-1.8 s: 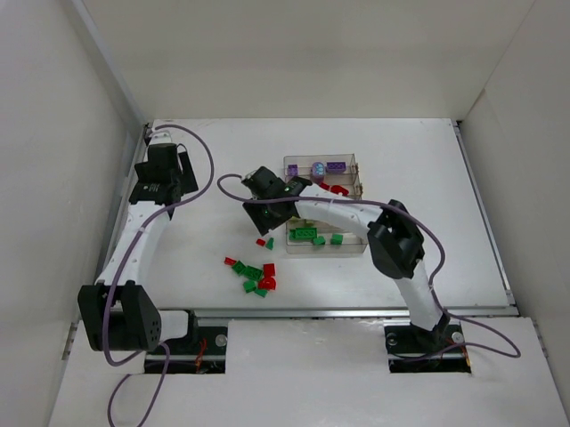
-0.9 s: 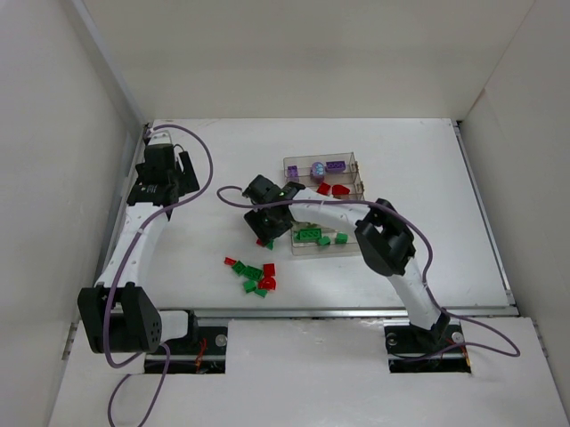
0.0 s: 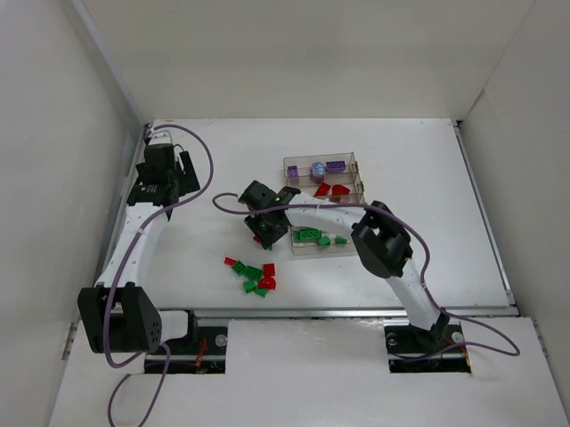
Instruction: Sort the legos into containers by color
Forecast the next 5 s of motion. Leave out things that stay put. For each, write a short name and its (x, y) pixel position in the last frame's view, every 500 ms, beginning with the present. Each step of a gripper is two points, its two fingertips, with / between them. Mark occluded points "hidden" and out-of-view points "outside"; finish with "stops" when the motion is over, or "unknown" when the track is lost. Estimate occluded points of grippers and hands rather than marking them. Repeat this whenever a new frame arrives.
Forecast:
small green lego: (269, 246) hidden hidden (329, 235) (329, 235) (328, 235) (320, 232) stops
tiny red lego: (257, 238) (257, 238) (257, 238) (257, 238) hidden hidden hidden hidden hidden hidden (296, 190)
robot's left gripper: (164, 188)/(189, 182) (184, 187)/(207, 186) (231, 197)/(244, 217) (257, 219)/(252, 242) (266, 231)/(258, 248) (262, 232)/(259, 240) (262, 232)/(260, 236) (252, 221)/(252, 225) (271, 177)/(272, 181) (293, 176)/(294, 180) (296, 174)/(300, 188)
robot's right gripper: (266, 247)/(273, 241) (282, 215)/(291, 210) (335, 222)/(345, 221) (329, 226)/(354, 224) (353, 203)/(380, 204) (360, 224)/(374, 224) (359, 225)/(363, 226) (348, 227)/(367, 228) (350, 206)/(373, 207) stops

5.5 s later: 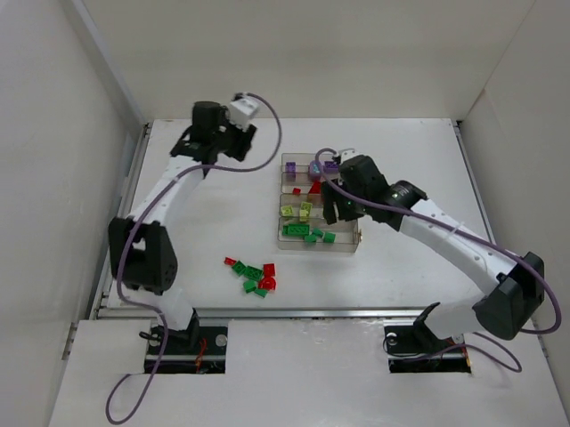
square red lego: (269, 270) (269, 270) (269, 270) (269, 270) hidden hidden hidden hidden hidden (304, 183) (301, 184)
robot's left gripper: (239, 138)/(252, 147) (161, 163)/(181, 162) (146, 171)/(175, 165) (144, 175)/(175, 167) (147, 174)/(178, 167) (148, 175)/(178, 168) (148, 176)/(181, 167) (134, 182)/(168, 164) (128, 191)/(160, 173) (128, 191)/(160, 175) (140, 193)/(167, 180)
robot's right gripper: (325, 214)/(349, 207) (286, 255)/(308, 240) (260, 269)/(285, 259) (257, 270)/(272, 265) (263, 275)/(280, 269) (262, 274)/(278, 269) (264, 269)/(274, 265) (263, 195)/(274, 193) (308, 174)/(318, 174) (298, 177)/(326, 176) (273, 274)/(294, 256)

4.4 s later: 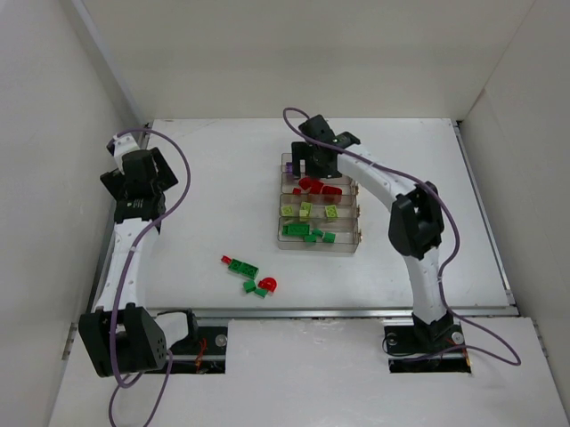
red arched lego: (267, 284) hidden hidden hidden hidden hidden (316, 176) (317, 181) (319, 188) stops
robot's left gripper: (128, 192)/(160, 175) (138, 192)/(165, 179) (142, 193)/(174, 179) (141, 193)/(174, 179) (141, 193)/(173, 179) (138, 190)/(169, 172) (142, 191)/(169, 176) (148, 193)/(174, 179) (170, 189)/(203, 189) (204, 232)/(202, 265) (222, 252)/(210, 279)
robot's right gripper: (299, 177)/(326, 176) (269, 265)/(292, 247) (277, 291)/(293, 272) (267, 296)/(281, 275) (265, 290)/(271, 279) (251, 257)/(260, 246) (309, 158)/(321, 159) (313, 183)/(324, 184) (300, 173)/(326, 172) (310, 181)/(338, 177) (319, 194)/(346, 191)

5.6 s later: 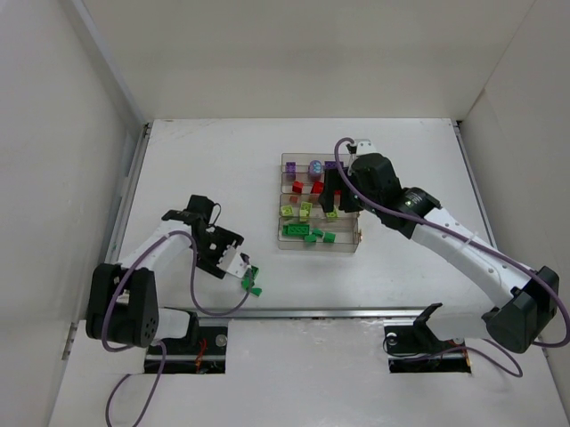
robot's left gripper: (230, 246)/(219, 265) (230, 253)/(225, 263) (229, 252)/(228, 256) (282, 155)/(283, 159) (299, 171)/(301, 190) (279, 138)/(295, 169) (163, 173)/(203, 173) (141, 195)/(179, 185) (144, 195)/(182, 185) (149, 190)/(187, 181) (186, 188)/(221, 202)
robot's right gripper: (319, 198)/(347, 195) (319, 200)/(347, 196) (317, 195)/(345, 190) (344, 168)/(373, 170) (347, 168)/(377, 171) (328, 181)/(357, 176) (257, 255)/(277, 233) (227, 276)/(244, 253) (233, 269)/(238, 261) (226, 241)/(234, 234) (310, 214)/(320, 213)

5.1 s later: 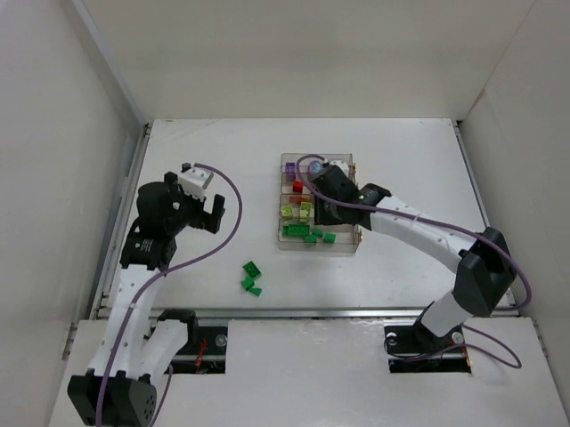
robot's left gripper: (192, 193)/(224, 208) (198, 196)/(228, 215) (204, 199)/(231, 220) (205, 201)/(232, 222) (207, 204)/(233, 225) stops
robot's right gripper: (316, 217)/(327, 217) (319, 230)/(345, 230) (316, 220)/(346, 222) (316, 220)/(346, 221) (315, 221)/(345, 221) (314, 222)/(344, 221) stops

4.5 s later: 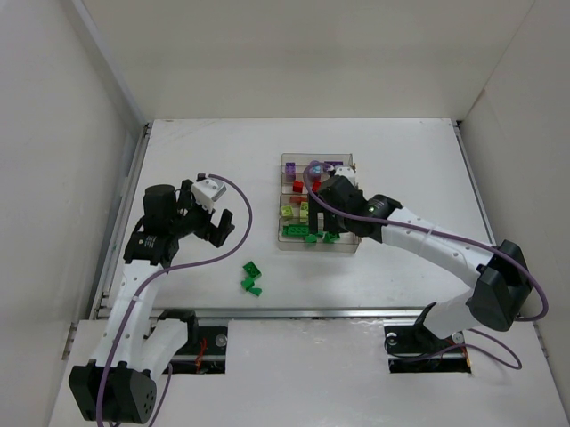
rectangular green lego: (252, 270) (252, 270) (252, 270) (252, 270) (252, 270) (253, 270) hidden hidden (305, 233) (299, 230) (299, 230)
robot's left gripper: (208, 205)/(234, 226) (208, 205)/(234, 225) (181, 200)/(216, 202) (153, 206)/(188, 195) (152, 207)/(187, 195) (153, 208)/(188, 196) (157, 207)/(192, 196) (193, 199)/(225, 209) (240, 212)/(252, 243) (256, 267)/(250, 298) (248, 278)/(249, 294)
robot's right gripper: (312, 224)/(342, 222) (311, 225)/(341, 222) (259, 253)/(285, 236) (231, 269)/(249, 253) (237, 269)/(252, 257) (248, 269)/(256, 263) (245, 248)/(254, 243) (304, 219)/(314, 218) (299, 222)/(327, 219) (307, 210)/(336, 209) (311, 217)/(340, 216)

